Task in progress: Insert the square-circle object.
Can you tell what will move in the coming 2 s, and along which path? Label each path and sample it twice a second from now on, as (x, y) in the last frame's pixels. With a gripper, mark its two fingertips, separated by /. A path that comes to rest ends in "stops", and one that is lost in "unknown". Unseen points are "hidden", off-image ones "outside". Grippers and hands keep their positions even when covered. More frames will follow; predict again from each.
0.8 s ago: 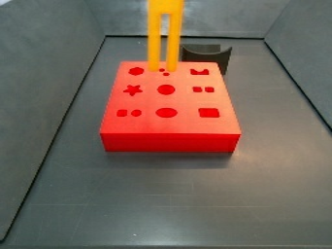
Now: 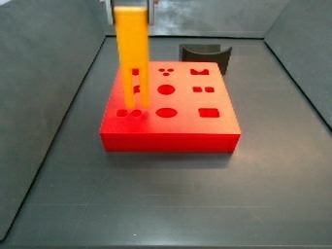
yellow two-pronged peg: (134, 57) (127, 66) (126, 75) (125, 87) (124, 98)
robot gripper: (113, 24)/(151, 24) (106, 34)/(143, 35) (106, 44)/(142, 45) (106, 59)/(140, 60) (106, 71)/(138, 73)

